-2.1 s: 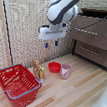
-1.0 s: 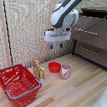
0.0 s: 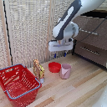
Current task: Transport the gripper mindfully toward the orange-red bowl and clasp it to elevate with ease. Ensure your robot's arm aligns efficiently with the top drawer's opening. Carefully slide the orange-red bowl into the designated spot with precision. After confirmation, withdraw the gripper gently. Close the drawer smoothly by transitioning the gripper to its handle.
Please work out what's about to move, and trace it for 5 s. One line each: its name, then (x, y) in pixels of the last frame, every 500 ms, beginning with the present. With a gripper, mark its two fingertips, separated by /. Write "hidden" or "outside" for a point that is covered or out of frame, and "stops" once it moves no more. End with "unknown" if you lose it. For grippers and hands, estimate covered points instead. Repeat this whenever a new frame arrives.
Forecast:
orange-red bowl: (55, 67) (55, 67) (55, 67) (53, 67) (52, 66) (51, 64) (51, 57) (52, 48) (54, 37) (58, 26) (64, 15)
gripper: (65, 56)/(56, 57) (64, 61)/(56, 62) (63, 66)/(55, 67) (62, 67)/(54, 68) (59, 67)/(57, 67) (57, 65)/(56, 66) (57, 58)/(57, 58) (58, 49)/(58, 49) (60, 38)/(60, 38) (64, 27)/(63, 27) (71, 15)/(71, 15)

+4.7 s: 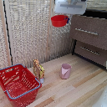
orange-red bowl: (59, 21) (68, 11) (76, 1) (84, 1) (92, 2) (94, 6) (93, 10) hidden hidden hidden hidden
gripper: (66, 22)/(66, 22) (75, 10)/(74, 10) (84, 2)/(83, 2) (92, 1)/(92, 1) (100, 4)/(99, 4) (101, 9)/(101, 9) (101, 11)/(101, 11) (102, 9)/(98, 9) (101, 5)/(91, 4) (101, 6)/(88, 5) (102, 4)/(89, 6)

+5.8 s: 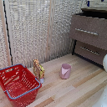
brown drawer with silver handle: (90, 30) (90, 30) (90, 30) (90, 30) (90, 30) (90, 30) (90, 30) (90, 30) (90, 30) (91, 30) (92, 29)
gripper: (102, 0)/(89, 5) outside/(90, 7) (98, 2)/(86, 10) (90, 9)/(80, 18) (88, 14)/(79, 24) (83, 25)/(77, 34) (82, 28)/(77, 38) (84, 31)/(79, 40) (84, 32)/(81, 36) (85, 31)/(84, 32) (86, 30)/(85, 31)

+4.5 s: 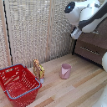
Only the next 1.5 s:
brown drawer with silver handle: (91, 30) (92, 29) (95, 28) (98, 27)
gripper: (85, 31)/(84, 32) (86, 30)/(85, 31) (90, 28)/(90, 29) (95, 26)/(94, 28)

